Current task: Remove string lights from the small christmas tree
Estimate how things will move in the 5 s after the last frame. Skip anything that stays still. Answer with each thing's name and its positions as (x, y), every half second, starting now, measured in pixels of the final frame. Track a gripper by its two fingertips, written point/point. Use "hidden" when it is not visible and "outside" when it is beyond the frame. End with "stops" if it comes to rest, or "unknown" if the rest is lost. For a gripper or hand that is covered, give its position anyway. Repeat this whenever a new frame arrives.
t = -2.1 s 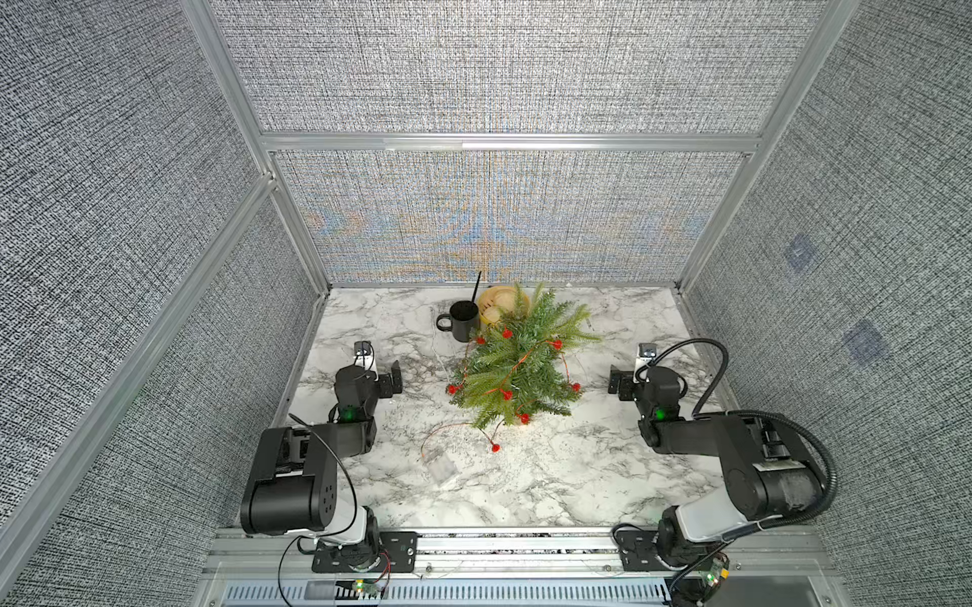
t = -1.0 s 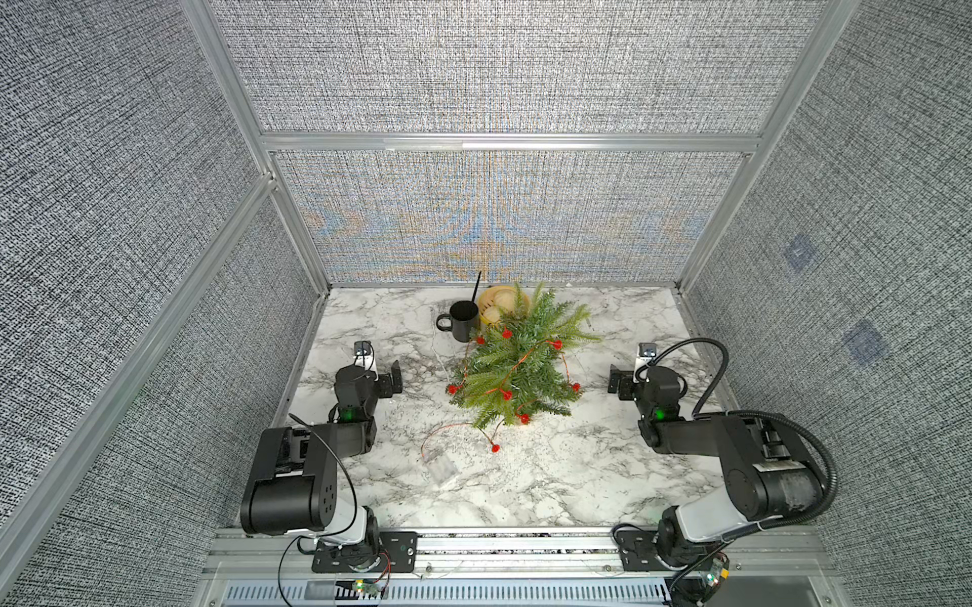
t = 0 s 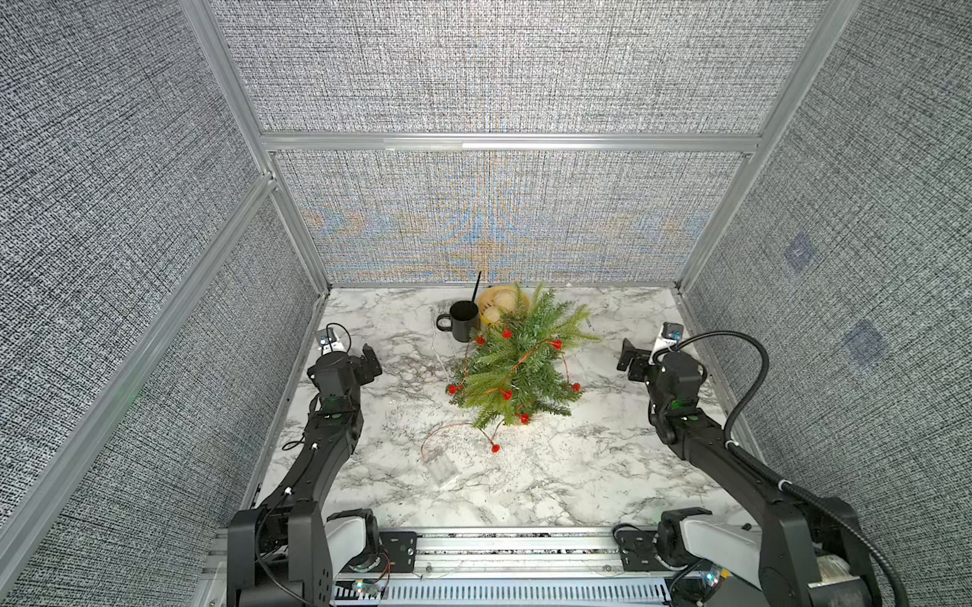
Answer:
robot's left gripper: (329, 360)/(367, 347) (373, 332)/(401, 327) (427, 302)/(450, 310) (460, 297)/(482, 310) (485, 299)/(504, 314) (494, 316)/(514, 331) (498, 319)/(518, 335) (499, 323)/(516, 336) (504, 321)/(508, 324) (497, 312)/(501, 314) (502, 283)/(506, 285)
robot's right gripper: (624, 342)/(664, 347) (608, 346)/(645, 347) (600, 364)/(628, 355) (597, 365)/(625, 354) (594, 363)/(621, 351) (592, 367)/(619, 354) (592, 369)/(620, 357) (591, 371)/(619, 359) (590, 369)/(617, 357) (590, 360)/(618, 348) (593, 354)/(623, 342)

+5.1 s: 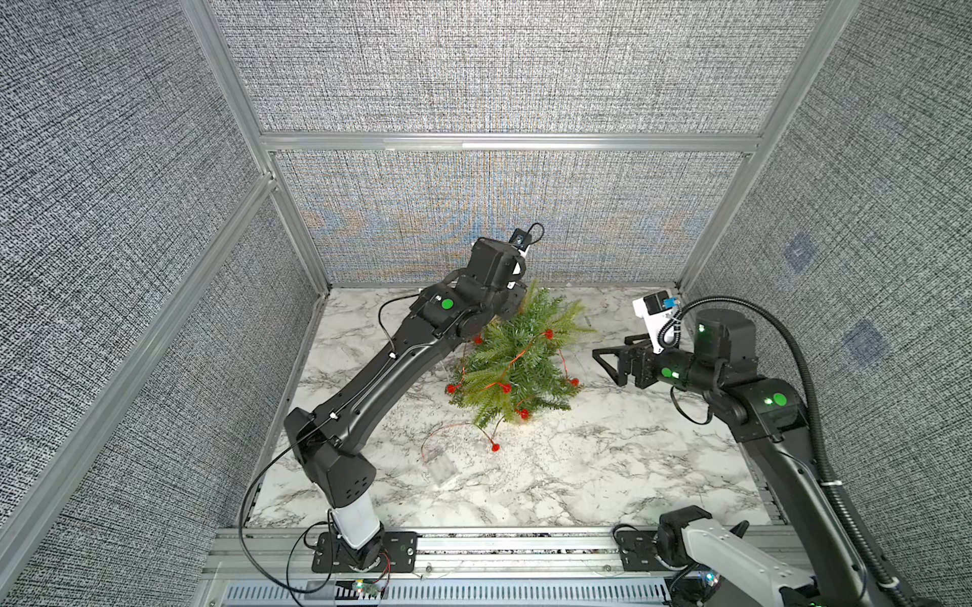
robot's left gripper: (504, 279)/(507, 281) (511, 273)/(515, 275) (511, 287)/(514, 289) (504, 302)/(507, 304) (509, 292)/(513, 294) (527, 273)/(530, 275) (539, 263)/(543, 265) (549, 263)/(552, 265) (557, 266)/(560, 268) stops
robot's right gripper: (594, 353)/(624, 341) (595, 348)/(626, 337) (594, 348)/(624, 338) (593, 347)/(624, 336) (592, 344)/(622, 334) (590, 341)/(621, 332) (585, 321)/(614, 312) (591, 298)/(615, 291) (568, 284)/(582, 277) (557, 278)/(564, 274) (556, 279)/(559, 276)

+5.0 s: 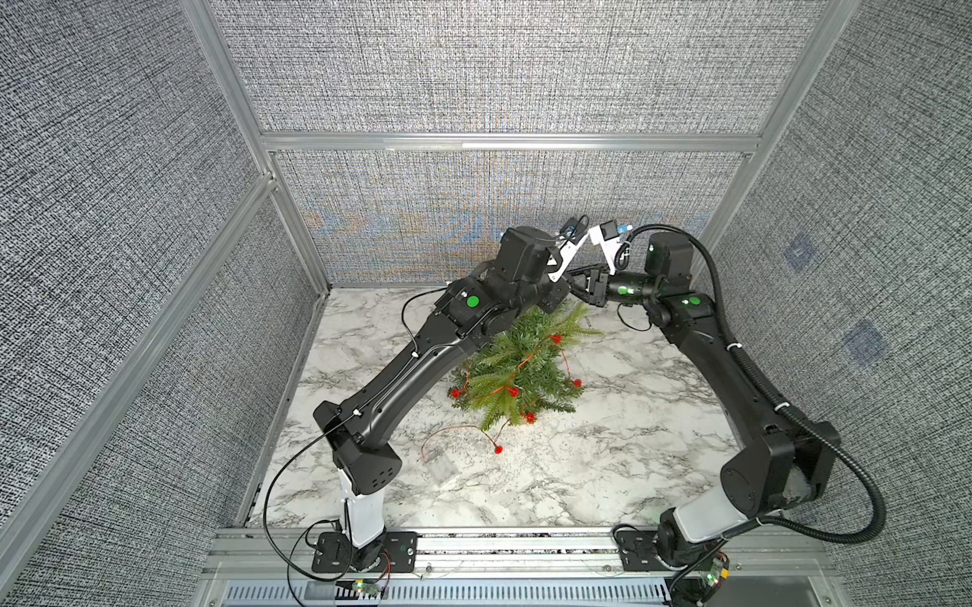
robot's left gripper: (559, 266)/(562, 268) (559, 268)/(561, 270) (541, 261)/(566, 281) (515, 278)/(549, 302) (490, 297)/(529, 319) (464, 328)/(504, 346) (467, 360)/(500, 376) (480, 379)/(504, 403) (466, 372)/(493, 395) (445, 367)/(474, 385) (444, 367)/(475, 384)
robot's right gripper: (556, 279)/(559, 277) (558, 277)/(558, 277) (565, 279)/(566, 278) (577, 291)/(578, 291) (586, 306)/(587, 306) (581, 330)/(582, 329) (573, 363)/(574, 362) (553, 368)/(554, 366) (525, 344)/(526, 343) (490, 321)/(490, 319) (456, 288)/(457, 287)

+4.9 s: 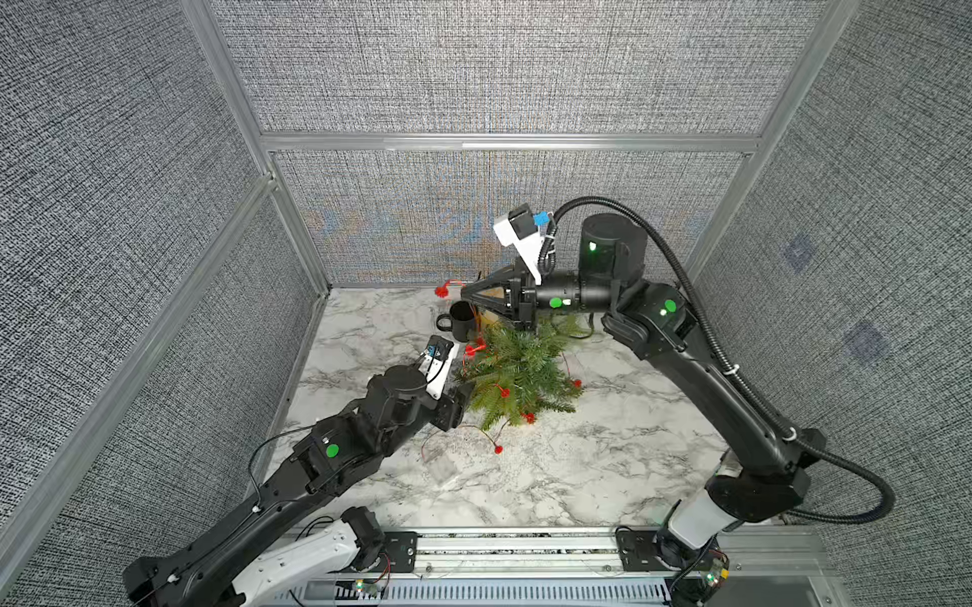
red string lights: (494, 381) (490, 375) (489, 372) (486, 375) (487, 380) (489, 385) (487, 389) (485, 391) (483, 395) stops
robot's left gripper: (443, 368)/(474, 384) (455, 362)/(490, 384) (466, 345)/(500, 363) (463, 347)/(478, 354) (462, 349)/(465, 350) (455, 336)/(456, 337) (441, 312)/(443, 313) (441, 297)/(442, 298) (431, 296)/(433, 296) (422, 296)/(423, 297) (417, 306)/(419, 306)
robot's right gripper: (462, 294)/(462, 293) (449, 273)/(450, 272) (454, 276)/(454, 275) (458, 283)/(458, 281) (467, 292)/(468, 291) (481, 307)/(482, 306) (495, 331)/(495, 329) (485, 366)/(486, 364) (478, 393)/(480, 377) (484, 391)/(489, 363) (491, 380)/(500, 351)

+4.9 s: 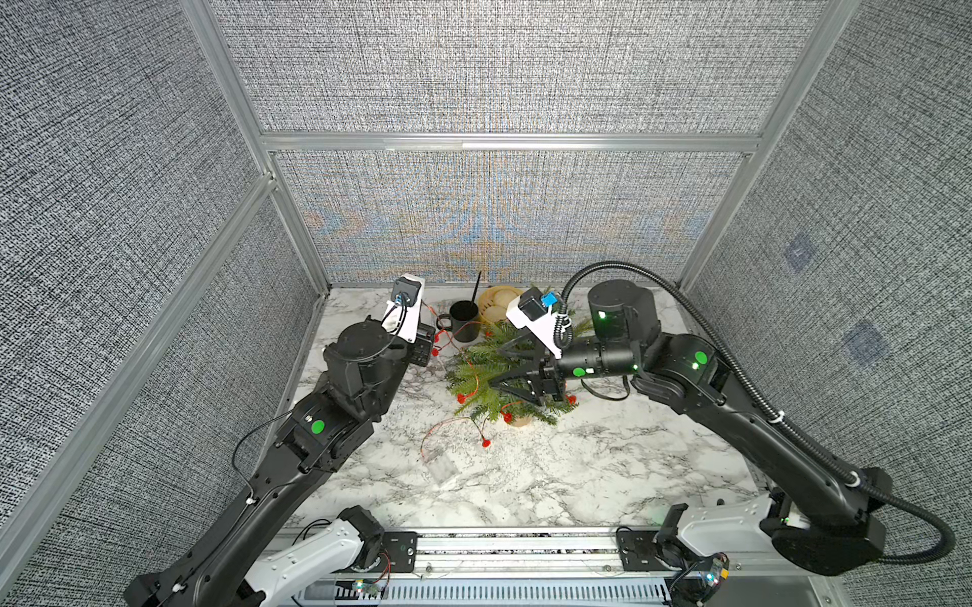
robot's left gripper: (418, 302)/(420, 302) (427, 315)/(429, 316) (414, 303)/(415, 304) (399, 294)/(401, 295) (398, 323)/(399, 323) (397, 339)/(399, 340) (397, 355)/(398, 356) (399, 371)/(400, 372) (389, 353)/(390, 355) (389, 321)/(390, 323) (402, 312)/(403, 313)
robot's right gripper: (490, 382)/(498, 352) (492, 367)/(504, 341) (498, 348)/(512, 323) (510, 335)/(524, 312) (512, 330)/(526, 309) (515, 325)/(530, 305) (516, 326)/(531, 307) stops

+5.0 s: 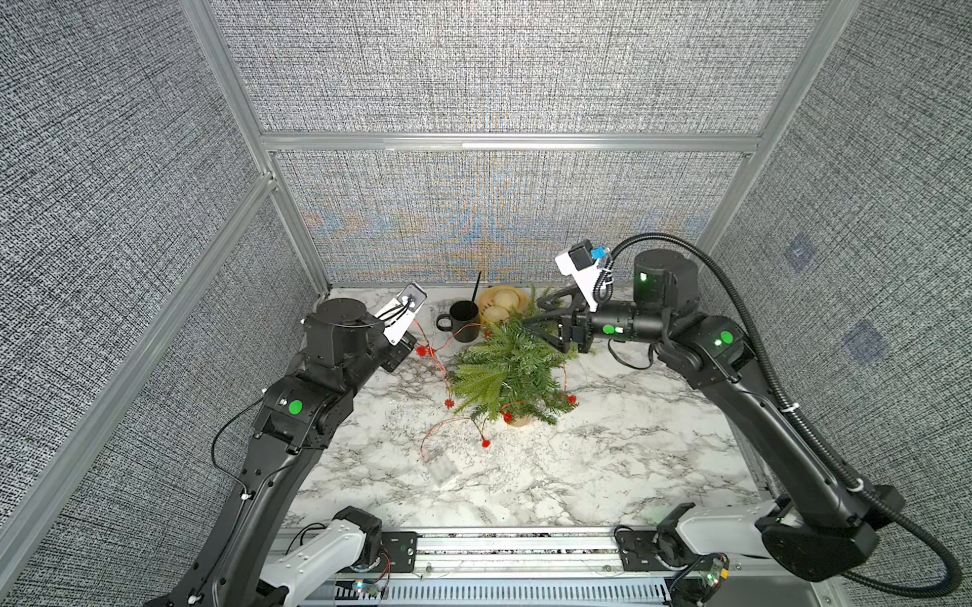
red string lights: (474, 395) (475, 393) (472, 385) (471, 378) (476, 376) (476, 371) (484, 358) (493, 347) (502, 344) (510, 344) (513, 346)
robot's left gripper: (402, 312)/(403, 313) (414, 307)/(415, 308) (402, 284)/(404, 285) (404, 270)/(405, 272) (408, 269)/(410, 270) (399, 242)/(401, 243) (413, 201)/(414, 202) (445, 176)/(447, 176) (499, 175)/(500, 176) (537, 185)/(538, 186) (547, 188)/(548, 189)
robot's right gripper: (523, 323)/(537, 303) (523, 321)/(537, 301) (523, 319)/(538, 301) (524, 318)/(538, 300) (525, 317)/(539, 299) (526, 309)/(540, 292) (534, 279)/(550, 266) (551, 252)/(568, 247) (545, 249)/(564, 245) (542, 240)/(557, 235) (530, 242)/(542, 238)

